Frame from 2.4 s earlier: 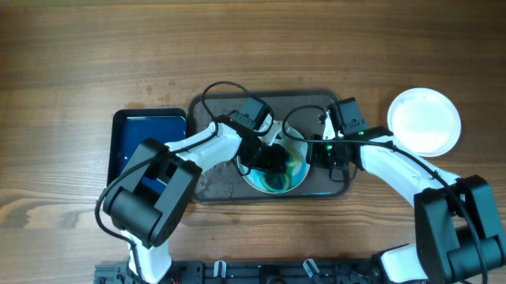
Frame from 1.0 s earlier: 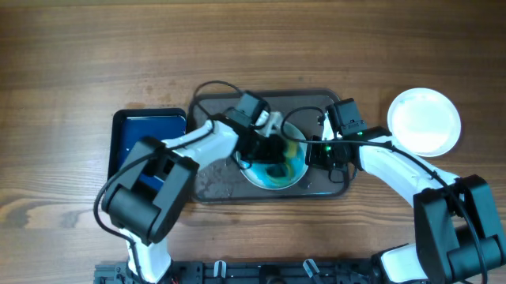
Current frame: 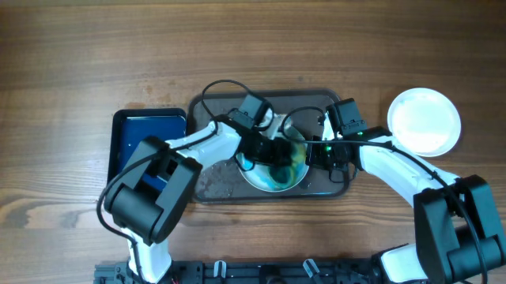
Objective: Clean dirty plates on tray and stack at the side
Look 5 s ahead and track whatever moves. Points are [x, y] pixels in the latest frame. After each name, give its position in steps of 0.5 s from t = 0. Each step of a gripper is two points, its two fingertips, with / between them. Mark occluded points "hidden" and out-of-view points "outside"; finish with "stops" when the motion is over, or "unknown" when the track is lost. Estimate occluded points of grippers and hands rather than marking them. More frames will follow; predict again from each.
white plate with blue smears: [273, 156] [273, 156] [271, 155] [262, 139] [270, 120] [233, 130] [196, 141] [169, 141] [158, 124] [147, 107] [145, 111]
green and yellow sponge: [288, 164] [245, 142] [176, 159] [150, 159] [145, 159] [115, 168] [86, 176] [67, 182] [65, 184] stops
robot's left gripper: [289, 162]/[289, 162] [243, 135]/[243, 135] [166, 142]/[166, 142] [140, 146]/[141, 145] [141, 143]/[141, 143] [109, 144]/[109, 144] [88, 153]/[88, 153] [42, 184]/[42, 184] stops
robot's right gripper: [308, 160]/[308, 160] [308, 160]/[308, 160] [306, 152]/[306, 152] [296, 129]/[296, 129] [312, 108]/[312, 108] [272, 135]/[272, 134] [216, 126]/[216, 126] [194, 119]/[194, 118] [161, 102]/[161, 102] [144, 89]/[144, 89] [137, 93]/[137, 93]

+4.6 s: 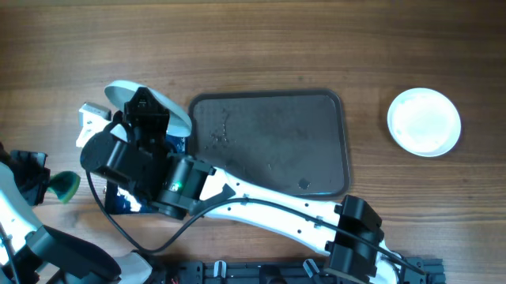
white plate with blue smears: [148, 109] [144, 112] [163, 137] [319, 94] [409, 104] [426, 122] stops
green and yellow sponge: [63, 185] [64, 185] [69, 183] [121, 157] [143, 148] [142, 150] [151, 169] [156, 177] [153, 169] [151, 165] [151, 165]
robot's left gripper: [45, 185]/[45, 184] [46, 185]/[46, 185] [51, 181]/[51, 181] [111, 140]/[111, 140] [131, 136]/[131, 135] [131, 137]/[131, 137] [138, 159]/[138, 159] [149, 165]/[149, 165] [133, 174]/[162, 150] [104, 122]/[149, 101] [85, 172]/[138, 155]
robot's right gripper: [143, 90]/[143, 89] [137, 93]/[137, 93] [187, 104]/[188, 103] [364, 66]/[365, 67] [457, 141]/[458, 141] [441, 133]/[447, 145] [391, 69]/[407, 80] [312, 94]/[335, 96] [313, 97]/[340, 94] [369, 99]/[409, 86] [409, 168]/[473, 164]

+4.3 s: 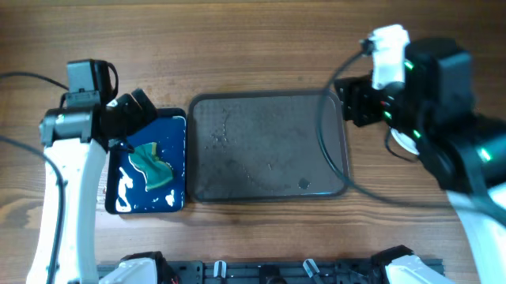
robot's left gripper: [112, 132]/[148, 108] [95, 151]/[146, 134] [84, 176]/[137, 159] [85, 180]/[137, 164] [85, 180]/[137, 164] [61, 131]/[113, 114] [91, 140]/[131, 136] [113, 142]/[143, 137] [128, 148]/[156, 140] [134, 156]/[162, 145] [134, 156]/[162, 145]
robot's right gripper: [339, 84]/[373, 76] [405, 157]/[468, 147] [408, 168]/[471, 165] stops

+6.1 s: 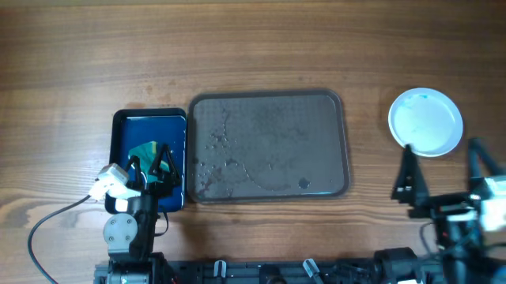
robot's left gripper: [134, 156]/[162, 145] [134, 156]/[162, 145] [134, 156]/[162, 145] [134, 156]/[162, 145] [134, 156]/[162, 145] [134, 156]/[162, 145] [134, 156]/[162, 145] [133, 157]/[171, 151] [131, 154]/[171, 150] [126, 153]/[167, 149] [131, 149]/[175, 152]
robot's right gripper: [406, 143]/[465, 136] [367, 141]/[406, 133] [348, 148]/[386, 142] [341, 154]/[381, 142] stops

